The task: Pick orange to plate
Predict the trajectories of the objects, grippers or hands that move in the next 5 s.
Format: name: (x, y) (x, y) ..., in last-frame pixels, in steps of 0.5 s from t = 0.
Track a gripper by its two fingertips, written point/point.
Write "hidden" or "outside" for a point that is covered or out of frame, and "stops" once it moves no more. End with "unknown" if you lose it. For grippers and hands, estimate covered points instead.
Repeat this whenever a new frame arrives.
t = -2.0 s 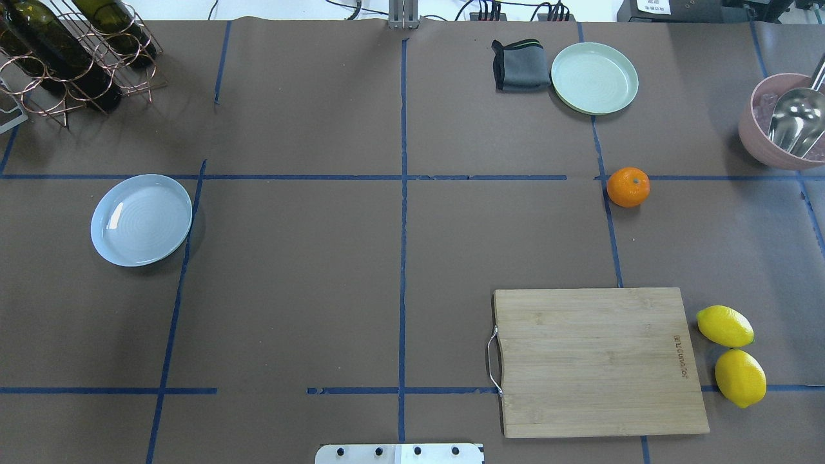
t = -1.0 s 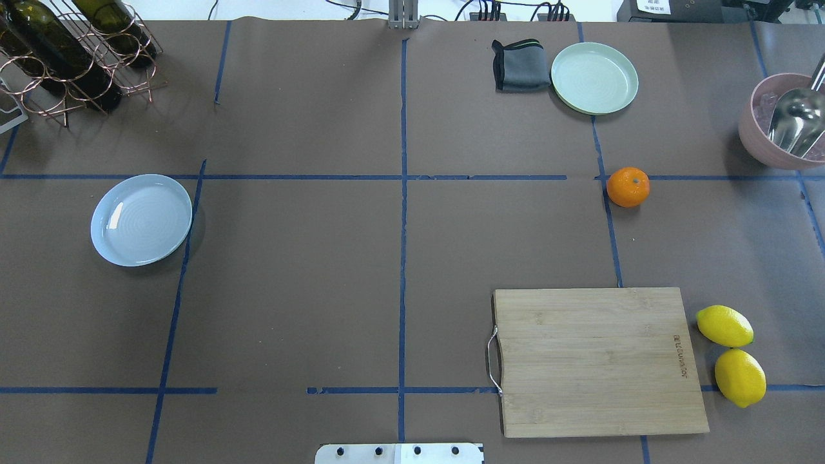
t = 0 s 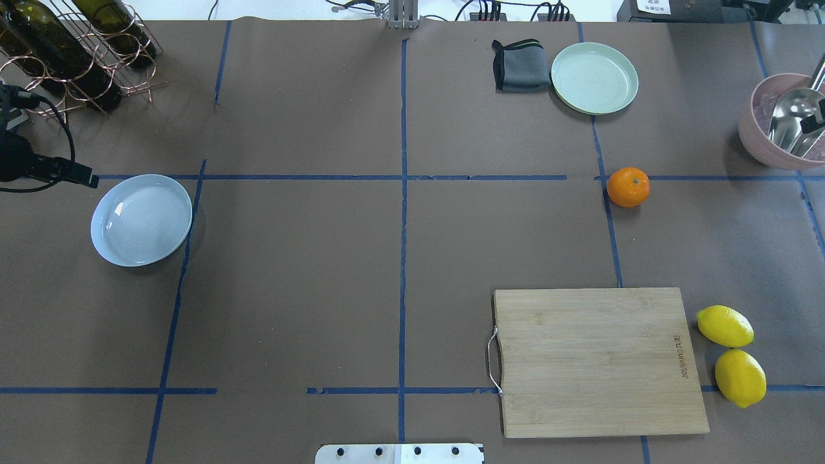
light blue plate: (142, 220) (142, 220) (144, 220) (148, 220) (150, 219) (151, 214) (161, 205) (264, 175) (391, 212) (393, 220) (395, 227)
robot's left gripper: (52, 177)/(96, 183) (79, 196)/(118, 199) (94, 205)/(127, 208) (102, 211)/(130, 214) (114, 212)/(119, 213) (111, 221)/(112, 221) (131, 179)/(131, 179) (263, 187)/(264, 187) (347, 229)/(347, 228) (353, 238)/(354, 237) (328, 227)/(358, 214)
robot's right gripper: (806, 128)/outside (800, 126)/outside (800, 125)/outside (800, 125)/outside (799, 123)/outside (796, 121)/outside (749, 133)/(795, 137) (671, 155)/(716, 159) (636, 161)/(681, 163) (627, 168)/(671, 169) (614, 174)/(657, 173)

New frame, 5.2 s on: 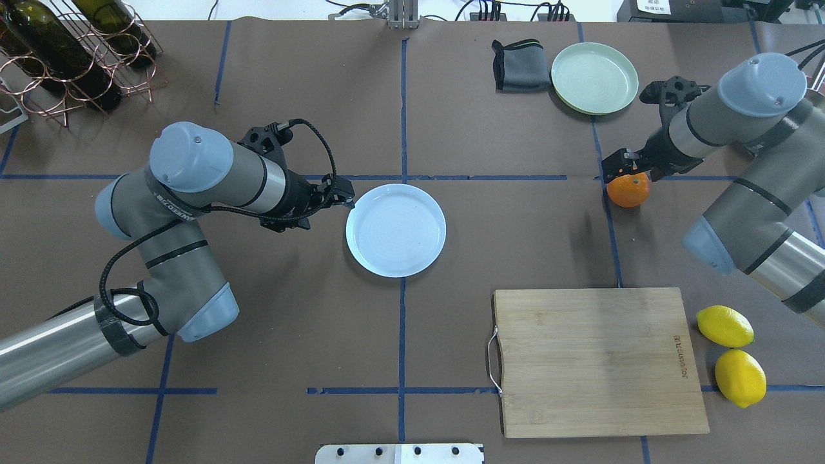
orange: (628, 187) (628, 187) (625, 186) (618, 181) (614, 170) (600, 157) (536, 156) (459, 186) (421, 209) (394, 224) (394, 224)
robot's left gripper: (315, 223)/(352, 206) (304, 223)/(346, 204) (303, 223)/(344, 204) (303, 223)/(344, 204) (301, 222)/(342, 203) (275, 210)/(317, 192) (183, 196)/(227, 190) (79, 181)/(123, 190) (49, 173)/(92, 184) (34, 183)/(73, 202) outside/(39, 193)
robot's right gripper: (608, 178)/(651, 177) (606, 183)/(650, 181) (602, 180)/(645, 178) (600, 178)/(643, 176) (599, 174)/(633, 173) (587, 148)/(622, 149) (513, 141)/(549, 150) (416, 190)/(453, 200) (383, 212)/(419, 220) (379, 212)/(426, 221) (452, 184)/(507, 184)

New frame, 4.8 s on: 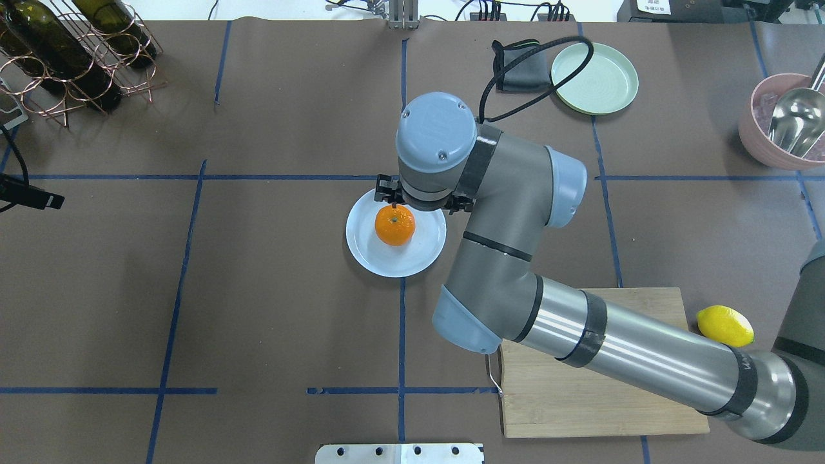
robot's left gripper: (17, 183)/(57, 201) outside/(3, 183) outside outside outside outside stops
robot's right gripper: (403, 202)/(454, 207) (540, 158)/(598, 151) (669, 132)/(728, 118) (790, 148)/outside outside outside outside outside outside stops

